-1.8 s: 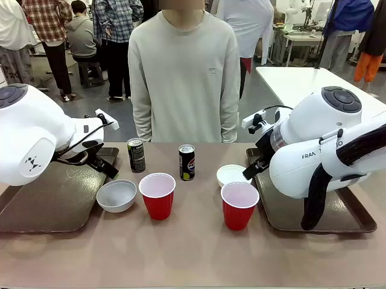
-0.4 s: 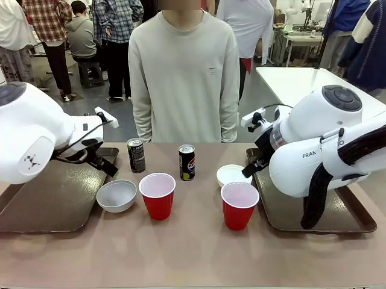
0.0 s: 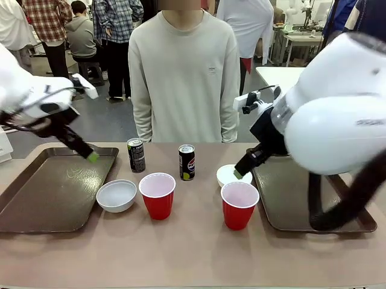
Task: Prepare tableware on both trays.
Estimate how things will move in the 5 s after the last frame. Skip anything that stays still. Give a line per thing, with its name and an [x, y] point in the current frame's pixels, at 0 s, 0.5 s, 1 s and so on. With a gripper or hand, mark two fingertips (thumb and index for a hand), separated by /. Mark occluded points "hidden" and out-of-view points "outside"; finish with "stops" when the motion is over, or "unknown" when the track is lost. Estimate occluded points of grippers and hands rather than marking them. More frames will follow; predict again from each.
red plastic cup: [157, 195] [157, 195] [157, 195] [157, 195] [157, 195] [157, 195] [157, 195] [157, 195] [157, 195] [158, 184] [160, 157]
hand on the right: outside outside outside outside outside outside outside [204, 125]/[204, 129] [183, 138]/[191, 145] [159, 151]/[179, 174] [159, 134]/[175, 166]
robot's left gripper: [97, 158]/[79, 143] [57, 186]/[45, 169] [55, 183]/[48, 176] outside/[8, 188] outside outside outside outside outside outside [15, 114]/outside
robot's right gripper: [259, 160]/[237, 174] [287, 200]/[265, 218] [289, 194]/[268, 201] [352, 184]/[355, 169] outside outside outside outside outside stops

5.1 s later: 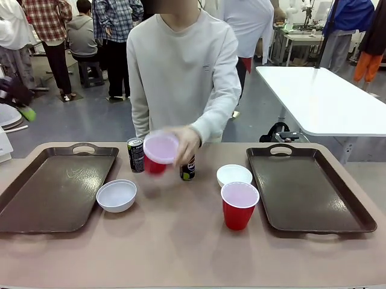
red plastic cup: [160, 152] [177, 96] [241, 105] [304, 154] [314, 161] stops
small white bowl: [116, 196] [116, 196] [116, 196] [116, 196] [116, 196] [116, 196] [116, 196] [116, 195] [115, 192] [83, 188] [59, 183]
hand on the right: [159, 131]/[175, 164] [188, 85]/[180, 105] [244, 88]/[255, 99] [290, 144]/[324, 141] [287, 130]/[301, 123] outside outside outside outside outside outside
robot's left gripper: [29, 118]/outside [86, 157]/[50, 150] [93, 163]/[61, 157] [109, 165]/[80, 161] [125, 173]/[99, 167] [127, 188]/[99, 184] [139, 195]/[129, 195] [136, 195]/[132, 195] [134, 192]/[133, 192] [118, 193]/[117, 193] [84, 177]/[82, 177]

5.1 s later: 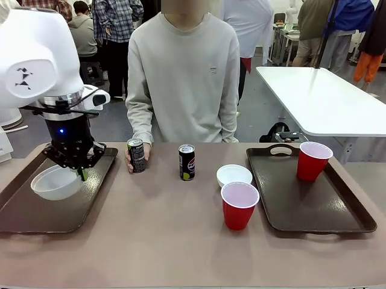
black soda can: [136, 155] [133, 149] [79, 154] [72, 160] [72, 160] hidden hidden hidden [72, 160] stops
small white bowl: [57, 182] [52, 179] [49, 181] [16, 209] [42, 193] [59, 200] stops
hand on the left: [147, 160]/[128, 160] [144, 152]/[126, 153] [88, 154]/[70, 152] [89, 161]/[59, 161] outside outside outside outside outside outside outside
hand on the right: outside outside outside outside outside outside outside outside outside [206, 128]/[206, 134] [182, 141]/[201, 156]
robot's left gripper: [84, 178]/[82, 178] [78, 175]/[77, 175] [72, 178]/[70, 178] [45, 204]/[43, 204] [67, 188]/[66, 188] [81, 194]/[79, 194] [91, 191]/[72, 194] [93, 188]/[61, 190] [77, 189]/[42, 187] [77, 191]/[42, 189] [74, 176]/[52, 180]

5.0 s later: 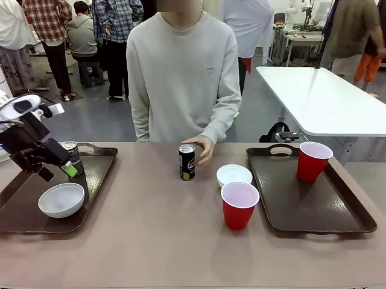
black Pepsi can: [187, 163] [187, 163] [176, 118] [176, 49] [177, 52] [195, 91] [272, 150] [276, 158] stops
hand on the right: [182, 141]/[201, 156] [178, 160]/[186, 164] [167, 122]/[175, 128] [186, 46]/[163, 50] [186, 48]/[163, 53] [194, 81]/[186, 85] [261, 152]/[277, 150] [260, 155]/[288, 163] [271, 123]/[267, 128] outside outside
robot's left gripper: [74, 176]/[52, 180] [74, 175]/[66, 182] [75, 177]/[66, 184] [63, 178]/[59, 186] [17, 175]/[25, 194] [22, 166]/[30, 187] [20, 169]/[28, 189] stops
robot's right gripper: outside outside [366, 152]/[324, 148] [367, 151]/[326, 148] [356, 141]/[312, 137] [316, 121]/[274, 119] [322, 151]/[280, 151] [359, 200]/[314, 203] [351, 196]/[307, 199] [300, 146]/[260, 146] [290, 143]/[252, 143]

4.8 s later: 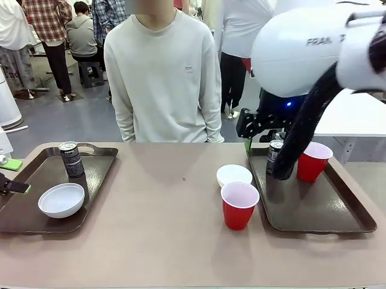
red plastic cup: [239, 205] [239, 205] [239, 205] [239, 205] [211, 143] [178, 103] [146, 122] [113, 141] [94, 152] stops
hand on the left: outside outside [198, 148]/[192, 161] [229, 178]/[217, 203] [205, 139]/[211, 158] [172, 110]/[187, 120] [149, 125]/[148, 127] [126, 141]/[109, 135] [112, 150]/[86, 140] outside outside
robot's right gripper: [284, 147]/[248, 148] [291, 142]/[253, 142] [269, 153]/[239, 155] [299, 174]/[265, 180] [322, 190]/[286, 196] [299, 174]/[265, 173] [271, 159]/[241, 157] [267, 155]/[240, 155] [265, 157]/[238, 156] [259, 165]/[233, 164] [254, 167]/[232, 166]

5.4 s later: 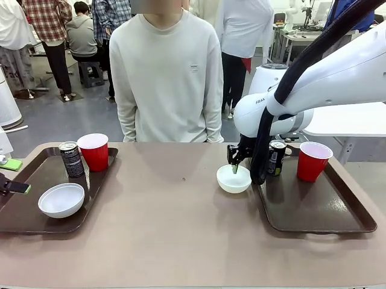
small white bowl: [234, 179] [229, 178] [228, 175] [264, 184] [285, 189] [283, 192] [282, 195] stops
robot's right gripper: [250, 173]/[237, 172] [243, 174]/[241, 174] [244, 172]/[244, 172] [282, 183]/[281, 183] [302, 187]/[301, 187] [301, 187]/[300, 187] [300, 190]/[293, 191] [310, 183]/[289, 186] [335, 177]/[303, 181] stops

